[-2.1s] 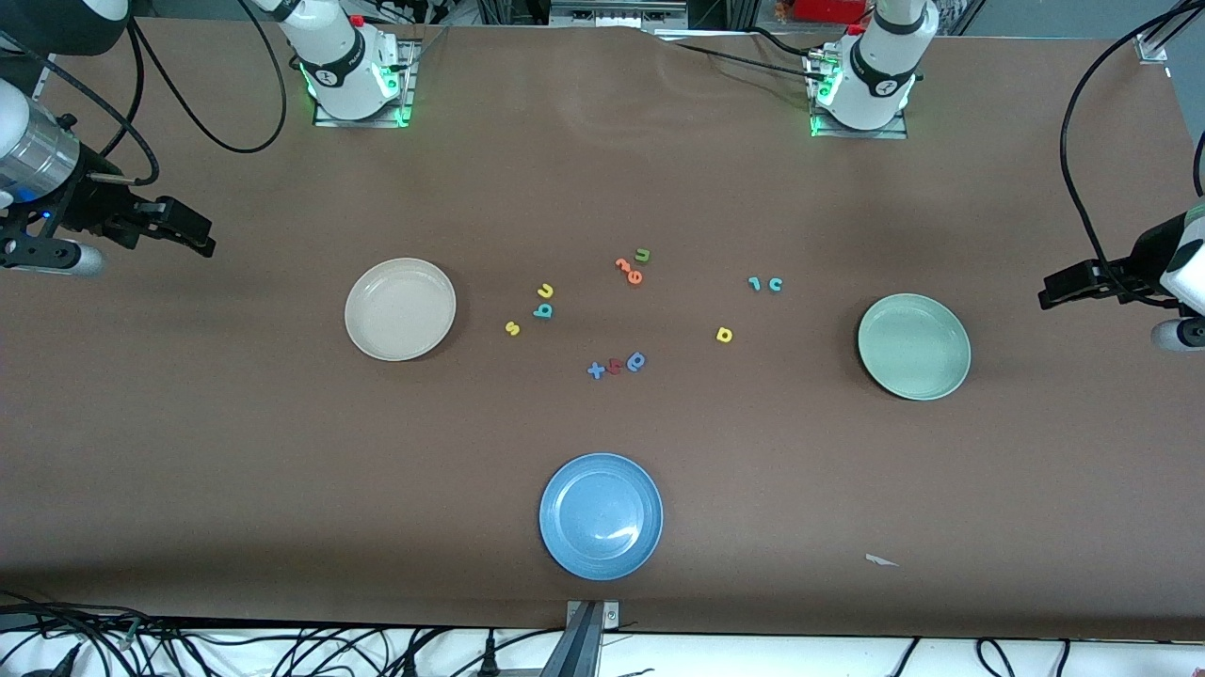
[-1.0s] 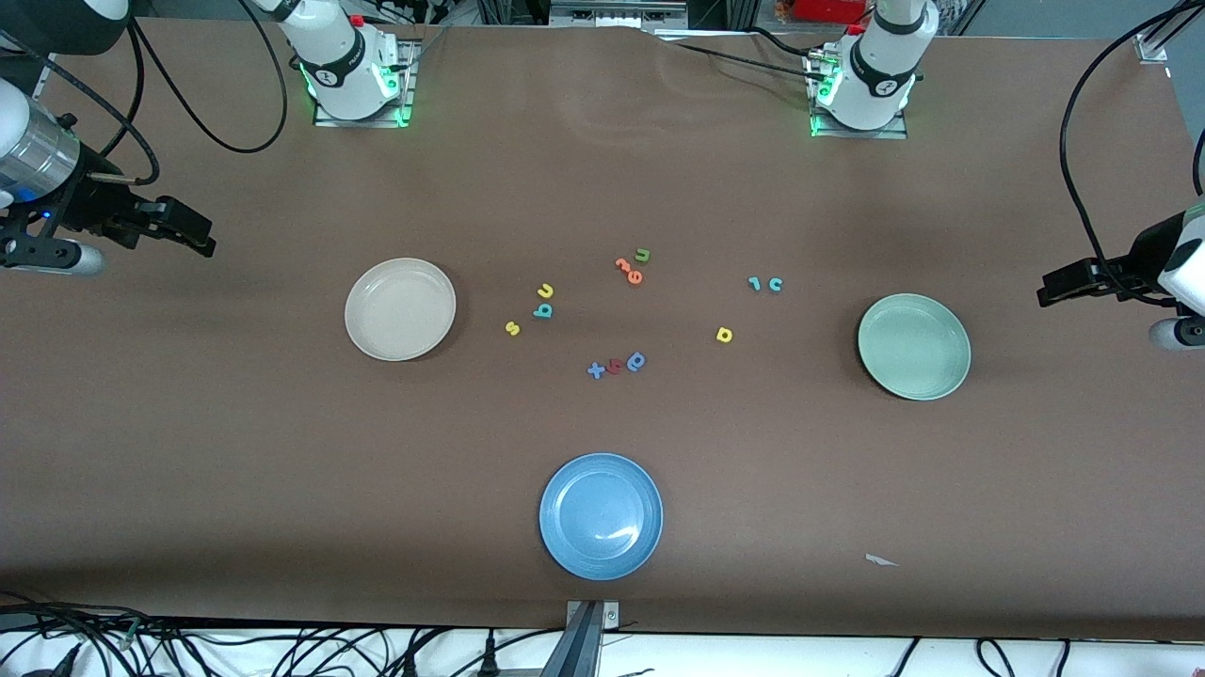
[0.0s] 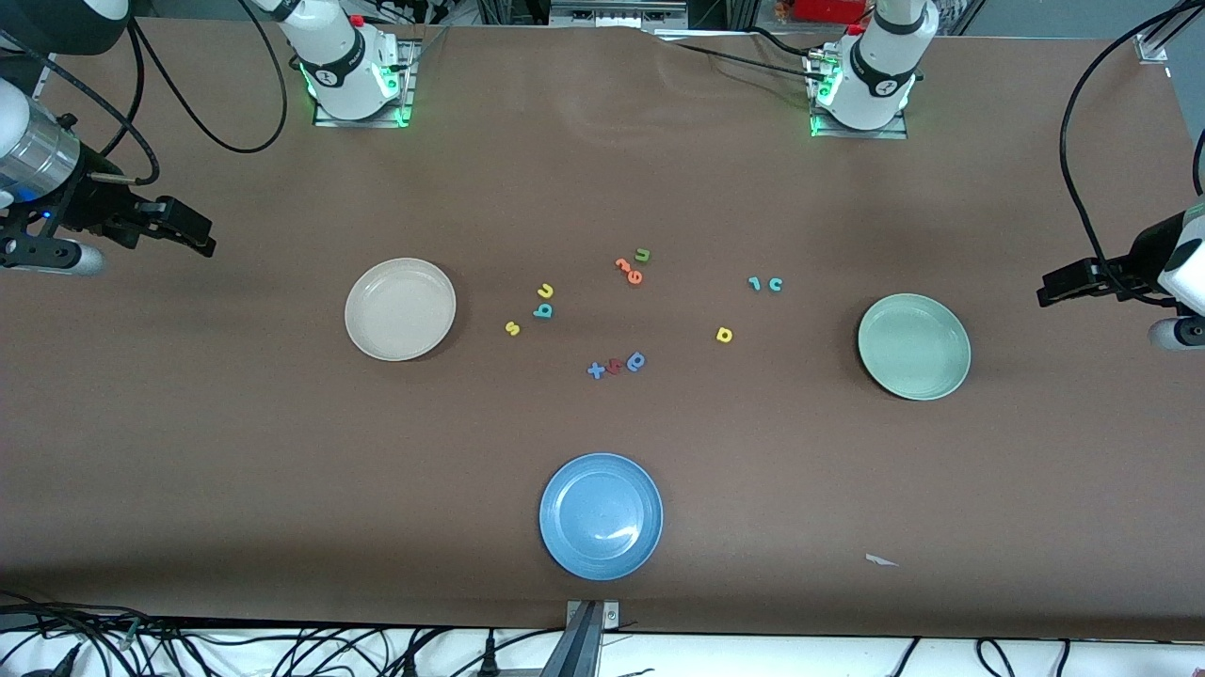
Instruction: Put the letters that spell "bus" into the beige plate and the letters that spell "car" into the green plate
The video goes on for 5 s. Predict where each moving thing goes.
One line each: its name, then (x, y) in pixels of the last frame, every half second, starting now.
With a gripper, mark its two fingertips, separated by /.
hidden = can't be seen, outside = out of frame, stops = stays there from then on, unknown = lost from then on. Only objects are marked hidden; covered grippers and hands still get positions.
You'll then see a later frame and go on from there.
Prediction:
robot's left gripper: (1041, 298)/(1113, 293) (1041, 298)/(1113, 293) (1042, 298)/(1113, 293) (1042, 298)/(1113, 293) (1042, 298)/(1113, 293) (1042, 298)/(1113, 293) (1042, 298)/(1113, 293) (1042, 298)/(1114, 293) (1039, 298)/(1111, 293) (987, 298)/(1054, 288) (922, 316)/(982, 301)
robot's right gripper: (141, 246)/(211, 253) (141, 246)/(211, 253) (142, 246)/(211, 253) (142, 246)/(211, 253) (142, 246)/(211, 253) (142, 246)/(211, 253) (142, 246)/(211, 253) (142, 246)/(211, 253) (142, 246)/(211, 253) (159, 242)/(229, 247) (299, 263)/(364, 267)

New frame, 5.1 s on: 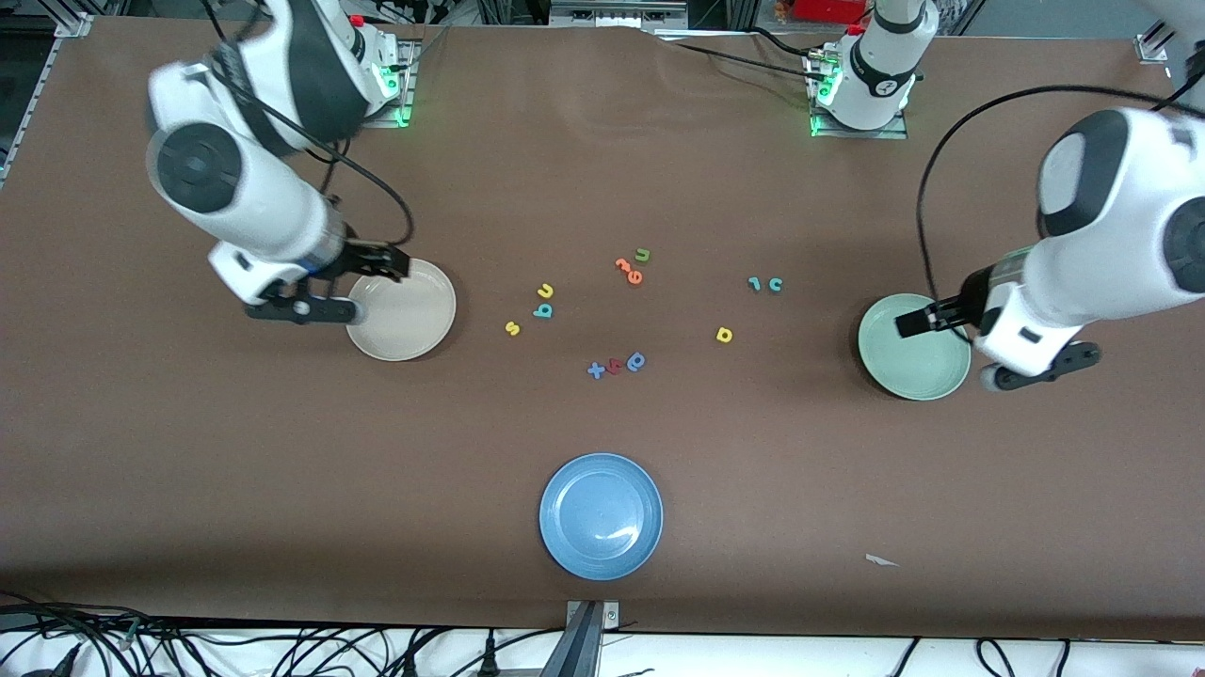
robot's left gripper: (896, 328)/(955, 311) (852, 334)/(903, 315) (813, 319)/(859, 304) (792, 302)/(833, 289) (777, 294)/(810, 284) (765, 289)/(797, 279) (762, 287)/(793, 277) (765, 287)/(789, 278) (769, 286)/(781, 282) (772, 291)/(784, 286) (835, 307)/(849, 302)
robot's right gripper: (339, 277)/(401, 280) (450, 308)/(503, 317) (510, 311)/(544, 318) (533, 311)/(565, 319) (530, 313)/(561, 322) (529, 312)/(557, 320) (535, 315)/(552, 320) (500, 321)/(518, 324) (429, 316)/(448, 318) (397, 319)/(427, 321) (418, 313)/(465, 322)

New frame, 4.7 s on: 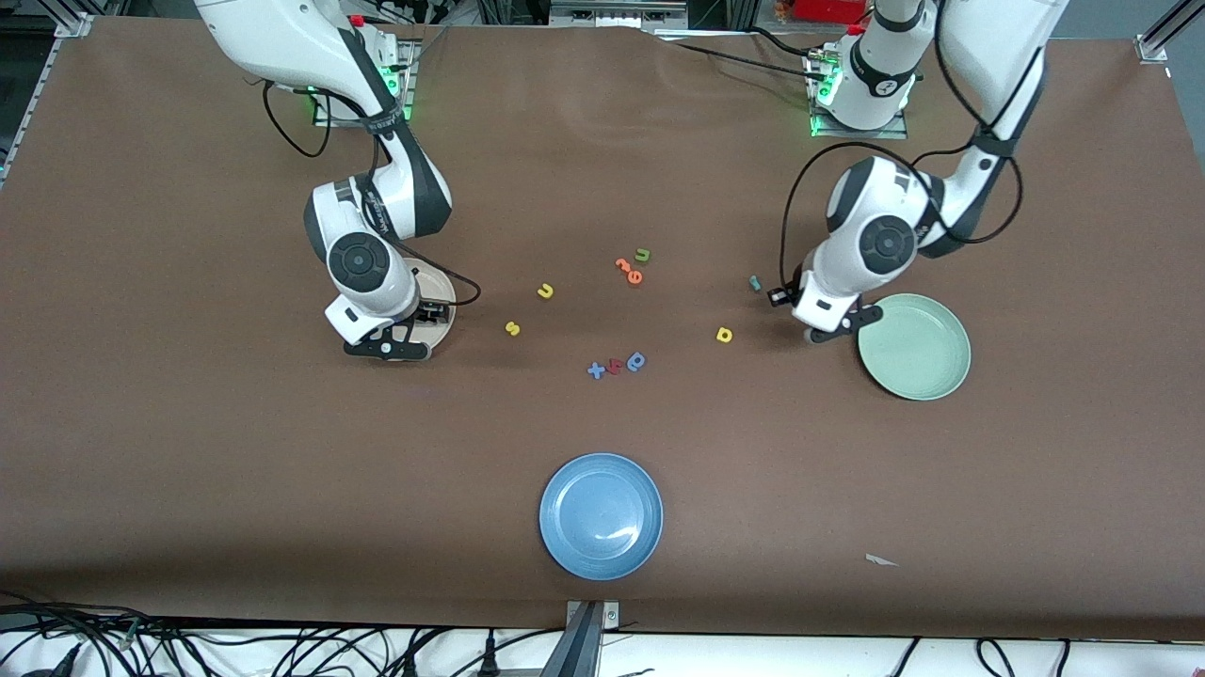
yellow letter s: (512, 327) (512, 327) hidden hidden hidden hidden hidden hidden hidden (395, 297) (395, 297)
robot's left gripper: (782, 299)/(795, 294) (872, 311)/(885, 305) (911, 316)/(924, 312) (894, 321)/(917, 314) (840, 324)/(885, 304) (773, 311)/(807, 286) (738, 295)/(765, 274) (740, 292)/(762, 273) (746, 287)/(755, 279) (754, 289)/(758, 287) (807, 309)/(812, 306)
robot's right gripper: (391, 318)/(433, 321) (444, 311)/(486, 324) (489, 324)/(517, 341) (501, 322)/(524, 338) (508, 327)/(519, 335) (479, 323)/(491, 330) (404, 310)/(418, 314) (385, 296)/(399, 300) (383, 290)/(427, 301) (475, 274)/(520, 292) (527, 283)/(554, 297)

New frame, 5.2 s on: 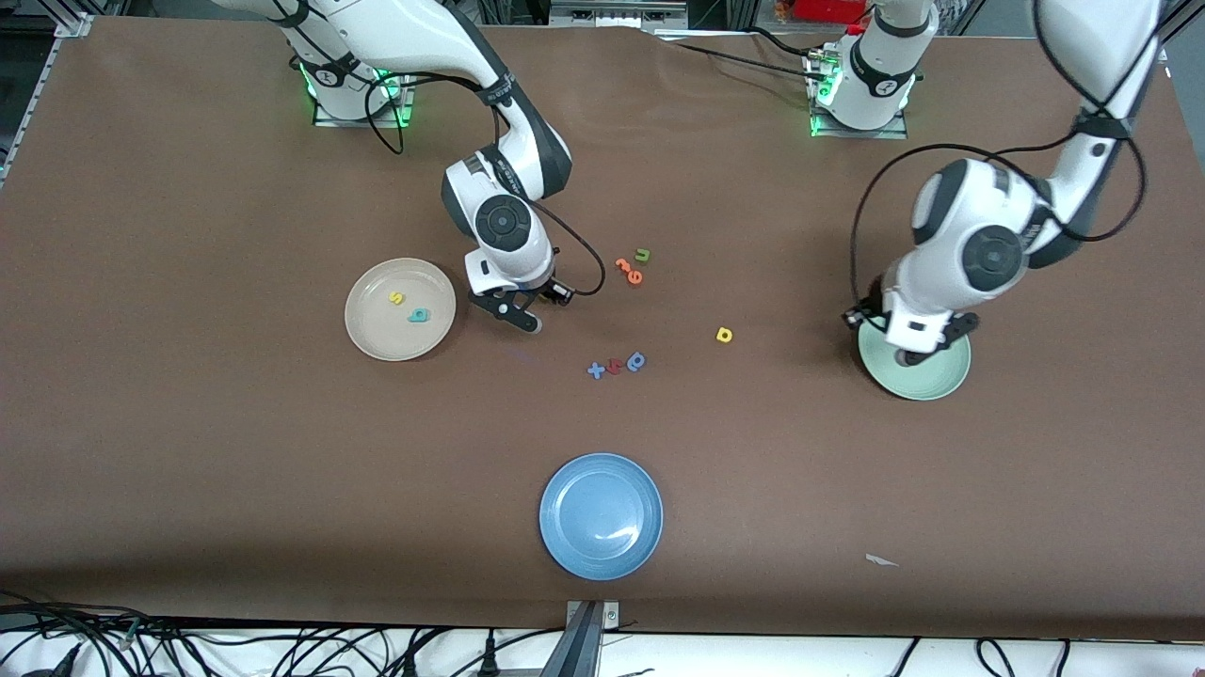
robot's left gripper: (853, 312)/(857, 309) (894, 321)/(898, 319) (875, 336)/(902, 322) (792, 338)/(831, 312) (724, 330)/(762, 304) (717, 340)/(756, 316) (712, 354)/(749, 328) (706, 347)/(739, 322) (712, 344)/(733, 328) (721, 342)/(732, 332) (813, 349)/(827, 339)
robot's right gripper: (531, 287)/(556, 299) (536, 291)/(557, 302) (544, 294)/(555, 300) (523, 298)/(535, 304) (434, 311)/(448, 315) (402, 292)/(415, 295) (393, 286)/(422, 291) (385, 282)/(436, 289) (327, 292)/(388, 296) (255, 291)/(322, 296) (212, 282)/(282, 288)

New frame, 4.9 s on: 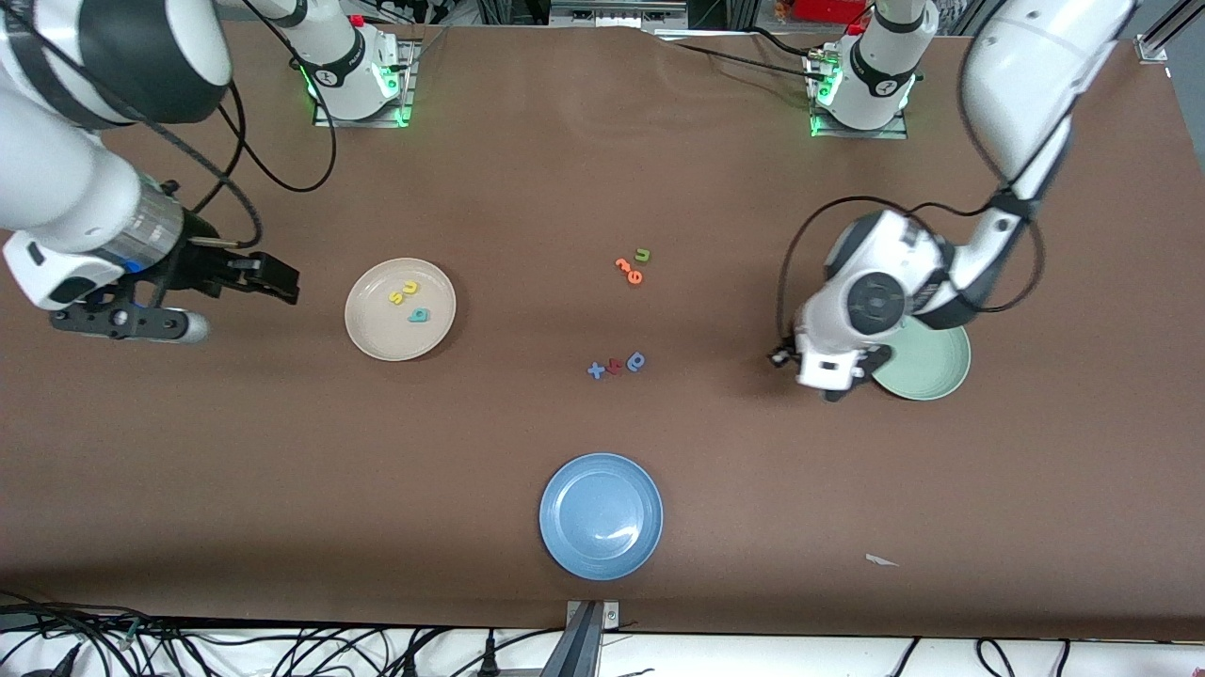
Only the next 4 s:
robot's left gripper: (783, 349)/(796, 339) (924, 339)/(940, 331) (925, 341)/(940, 335) (928, 353)/(969, 335) (1005, 344)/(1060, 319) (1067, 322)/(1132, 299) (1055, 323)/(1123, 308) (1031, 351)/(1097, 338) (1035, 341)/(1103, 328)
robot's right gripper: (225, 291)/(294, 297) (173, 256)/(247, 259) (151, 236)/(222, 239) stops

